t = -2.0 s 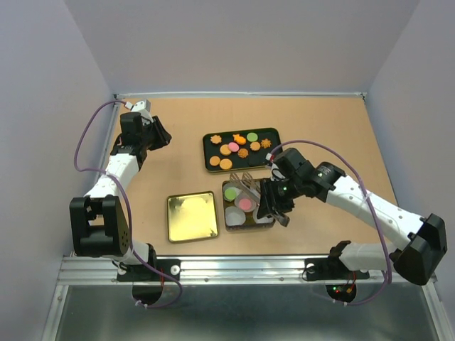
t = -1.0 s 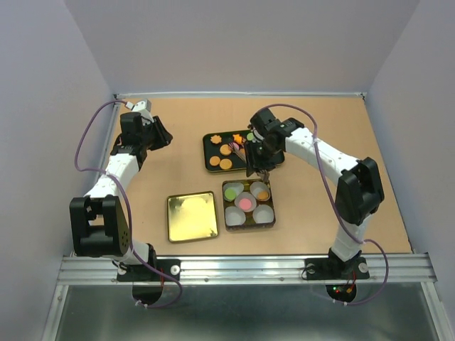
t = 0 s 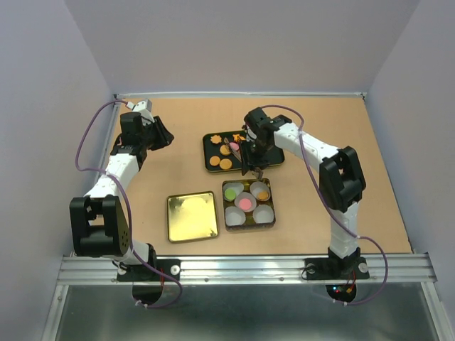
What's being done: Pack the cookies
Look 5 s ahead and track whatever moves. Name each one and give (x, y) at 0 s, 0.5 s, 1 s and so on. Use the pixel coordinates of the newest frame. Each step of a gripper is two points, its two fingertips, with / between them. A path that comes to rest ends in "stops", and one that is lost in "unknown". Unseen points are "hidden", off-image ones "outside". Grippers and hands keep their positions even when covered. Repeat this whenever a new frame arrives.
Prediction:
metal tongs: (243, 157) (247, 159) (253, 152) (258, 147) (254, 154) (253, 157) (252, 160) (249, 159) (247, 158) (245, 161) (243, 163)
robot's right gripper: (243, 174)/(252, 174) (246, 174)/(250, 174) (253, 168)/(256, 168) (255, 164)/(261, 163) (250, 170)/(259, 170) (251, 174)/(260, 174) (250, 178)/(260, 177) (247, 177)/(256, 176) (245, 177)/(255, 176) (245, 180)/(251, 179) (243, 180)/(254, 179)

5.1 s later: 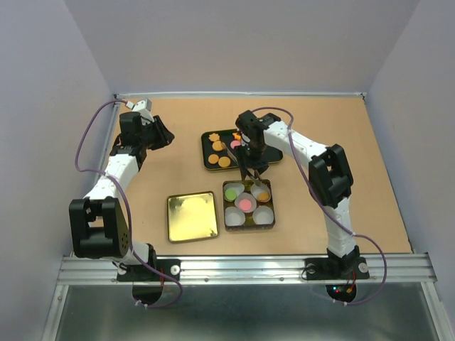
metal tongs: (243, 163) (245, 160) (245, 160) (245, 160) (245, 160) (248, 155) (256, 159) (257, 202) (257, 226) stops
round pink cookie: (235, 144) (236, 144) (236, 144) (236, 143) (235, 144) (236, 142) (240, 144) (233, 188) (231, 213) stops
robot's right gripper: (243, 180)/(254, 178) (245, 178)/(256, 176) (247, 180)/(259, 178) (244, 179)/(254, 177) (246, 179)/(253, 177) (247, 170)/(254, 169) (256, 176)/(264, 175) (260, 229)/(266, 227) (267, 247)/(273, 244) (264, 246)/(270, 243) (261, 246)/(269, 242)

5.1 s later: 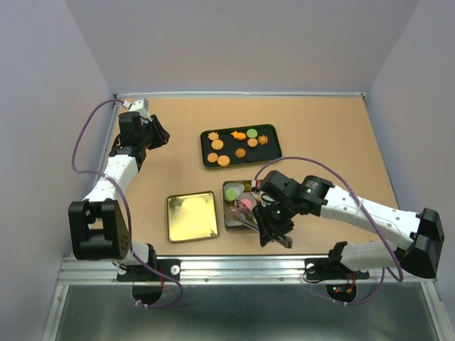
metal tongs: (257, 225) (251, 215) (235, 188) (232, 159) (232, 153) (230, 158) (230, 158) (230, 155) (242, 153) (267, 180) (284, 214)
round orange cookie: (217, 144) (217, 144) (217, 144) (217, 144) (217, 144) (217, 144) (216, 143) (217, 142) (228, 137) (249, 161) (263, 197)
robot's left gripper: (162, 136)/(169, 135) (162, 136)/(169, 135) (163, 136)/(170, 134) (154, 111)/(167, 107) (148, 110)/(162, 108) (143, 110)/(157, 108) (144, 110)/(157, 108) (144, 110)/(157, 108) (145, 111)/(158, 109) (148, 112)/(160, 111) (150, 113)/(162, 112)
robot's right gripper: (261, 246)/(269, 242) (259, 237)/(268, 232) (236, 207)/(246, 203) (231, 179)/(241, 176) (232, 171)/(240, 168) (231, 177)/(239, 175) (230, 178)/(238, 176) (230, 175)/(237, 173) (237, 163)/(245, 161) (269, 201)/(276, 200) (285, 242)/(292, 241)

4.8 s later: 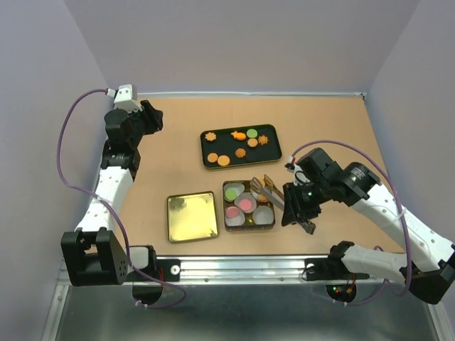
metal tongs: (282, 204) (287, 226) (287, 228) (286, 221) (287, 197) (298, 158) stops
round orange cookie: (263, 184) (263, 211) (265, 213) stops
robot's left gripper: (150, 113)/(162, 112) (150, 114)/(162, 112) (150, 114)/(162, 112) (150, 114)/(162, 112) (150, 114)/(161, 112) (150, 114)/(161, 112) (152, 116)/(162, 114) (153, 118)/(163, 116) (152, 120)/(165, 117) (156, 132)/(171, 124) (181, 163)/(195, 158)
robot's right gripper: (281, 224)/(288, 223) (288, 250)/(294, 250) (289, 249)/(296, 249) (285, 242)/(296, 241) (282, 217)/(293, 216) (291, 172)/(303, 174) (295, 174)/(305, 177) (287, 168)/(307, 176) (292, 157)/(314, 165) (311, 134)/(333, 144) (305, 153)/(324, 164)

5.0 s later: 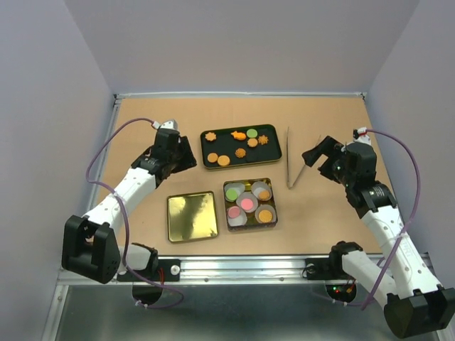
Santa tin lid with gold inside: (193, 217) (193, 217) (193, 217) (188, 209) (193, 172) (213, 109) (247, 91) (251, 101) (252, 109) (254, 113) (257, 108)
robot's left gripper: (182, 164)/(195, 160) (206, 189)/(216, 187) (209, 199)/(217, 199) (213, 197)/(213, 197) (208, 156)/(208, 156) (226, 80)/(226, 80) (242, 68)/(242, 68) (241, 79)/(241, 79) (240, 85)/(240, 85) (238, 87)/(238, 87) (226, 81)/(226, 81)
robot's right gripper: (305, 153)/(324, 164) (302, 157)/(321, 166) (300, 161)/(319, 170) (299, 162)/(319, 171) (287, 162)/(303, 168) (274, 128)/(276, 133) (270, 104)/(261, 119) (274, 92)/(262, 105) (270, 91)/(257, 104) (271, 96)/(260, 105) (276, 99)/(275, 100)

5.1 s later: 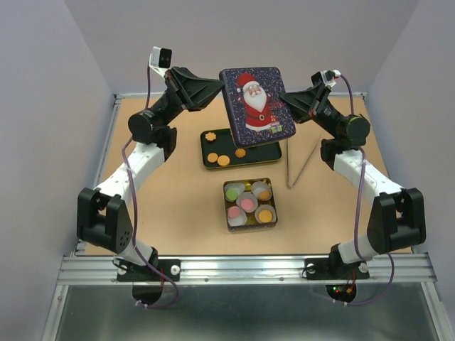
round pink cookie: (234, 212) (234, 212) (234, 212) (234, 212) (234, 212) (234, 212) (234, 212) hidden hidden hidden (251, 219)
round orange cookie: (265, 216) (265, 216) (265, 216) (265, 216) (265, 216) (265, 216) (267, 216) (278, 219) (284, 221) stops
square tin with paper cups: (250, 204) (250, 204) (250, 204) (250, 204) (250, 204) (250, 204) (253, 205) (263, 208) (268, 210) stops
Santa tin lid with gold inside: (257, 107) (251, 116) (246, 124) (247, 128) (248, 133) (251, 168) (251, 187) (250, 201) (249, 203) (239, 187) (228, 163)
robot's left gripper: (225, 81)/(225, 81) (235, 98)/(232, 96) (227, 103)/(228, 101) (218, 116)/(221, 114) (198, 128)/(204, 124) (186, 130)/(193, 126) (187, 137)/(193, 132) (187, 140)/(193, 135) (185, 144)/(192, 140) (183, 143)/(191, 139) (180, 139)/(189, 136)
robot's right gripper: (277, 98)/(275, 100) (274, 101)/(272, 102) (270, 108)/(268, 109) (265, 121)/(263, 122) (270, 118)/(269, 119) (268, 155)/(267, 156) (264, 170)/(264, 172) (263, 189)/(263, 190) (263, 190)/(263, 191) (250, 185)/(250, 187) (251, 132)/(250, 133)

